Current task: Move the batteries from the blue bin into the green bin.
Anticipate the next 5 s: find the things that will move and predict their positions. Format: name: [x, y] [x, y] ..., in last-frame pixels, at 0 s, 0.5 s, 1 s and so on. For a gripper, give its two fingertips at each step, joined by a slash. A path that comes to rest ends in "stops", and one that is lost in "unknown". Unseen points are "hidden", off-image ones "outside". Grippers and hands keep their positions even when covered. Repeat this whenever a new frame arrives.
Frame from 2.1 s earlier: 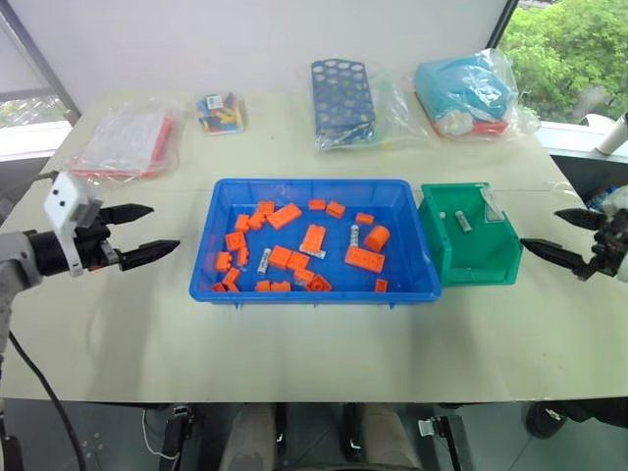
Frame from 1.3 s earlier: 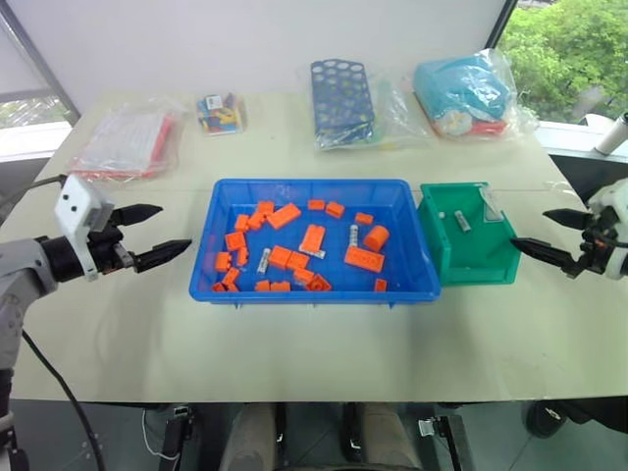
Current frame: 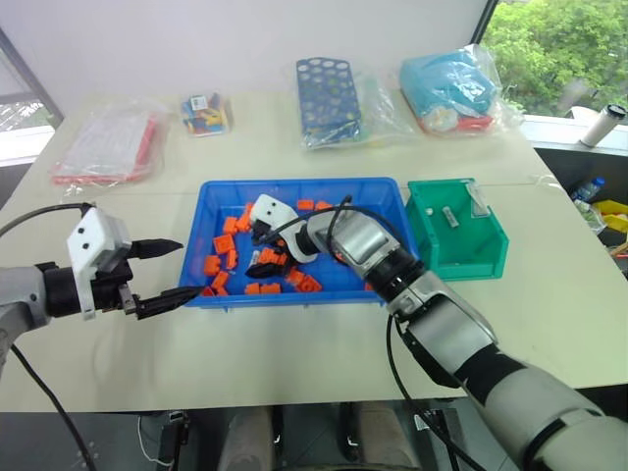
gray cylindrical battery: [254, 261] [250, 264] [250, 265] hidden [444, 234] hidden hidden hidden hidden hidden hidden
long orange brick: hidden hidden hidden [308, 238] [306, 238] [303, 239] [304, 239] [303, 238] [291, 238] [266, 244] [241, 251]
wide orange brick: hidden hidden hidden [360, 259] [358, 258] [355, 258] [355, 260] [357, 265] [365, 271] stops
square orange brick: [269, 258] [265, 260] [267, 258] [274, 258] [272, 258] [270, 259] [271, 259] [271, 259] [269, 261] [259, 268] [248, 276]
left gripper: [184, 245]/[204, 288] [183, 235]/[205, 278] [195, 227]/[216, 268] [231, 227]/[252, 265] [243, 219]/[262, 258] [242, 224]/[262, 262] [230, 230]/[253, 270] [229, 226]/[252, 265] [229, 224]/[252, 264] [233, 222]/[255, 262] [237, 220]/[258, 260]
right gripper: [253, 238]/[244, 273] [251, 250]/[245, 279] [281, 240]/[277, 254] [417, 175]/[405, 180] [451, 197]/[415, 211] [337, 204]/[314, 222] [305, 239]/[298, 243] [294, 234]/[288, 237] [304, 233]/[298, 238] [315, 228]/[305, 240] [326, 222]/[312, 242]

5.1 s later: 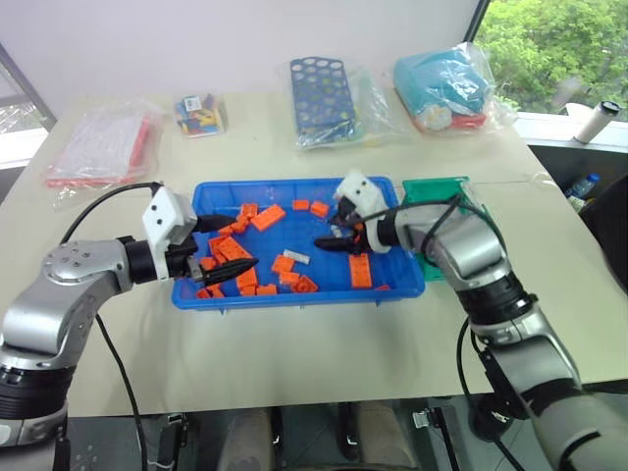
gray cylindrical battery: hidden hidden hidden [440, 235] [441, 255] hidden hidden hidden hidden hidden hidden
gray cylindrical battery: [296, 256] [299, 253] [301, 248] [437, 192] [450, 213] hidden hidden hidden hidden hidden hidden
gray cylindrical battery: [338, 235] hidden hidden [346, 235] [344, 235] hidden hidden [357, 222] [360, 229] [355, 235] [398, 239]
left gripper: [237, 220]/[259, 260] [237, 223]/[258, 264] [237, 227]/[256, 269] [242, 216]/[255, 261] [250, 211]/[263, 255] [251, 213]/[264, 258] [249, 217]/[262, 262] [249, 217]/[263, 262] [252, 215]/[266, 260] stops
right gripper: [328, 221]/[313, 242] [319, 238]/[307, 255] [313, 246]/[306, 255] [442, 194]/[433, 201] [452, 164]/[431, 176] [404, 185]/[386, 201] [350, 218]/[339, 239] [342, 211]/[331, 232] [349, 219]/[343, 239] [341, 230]/[346, 247] [399, 212]/[386, 229]

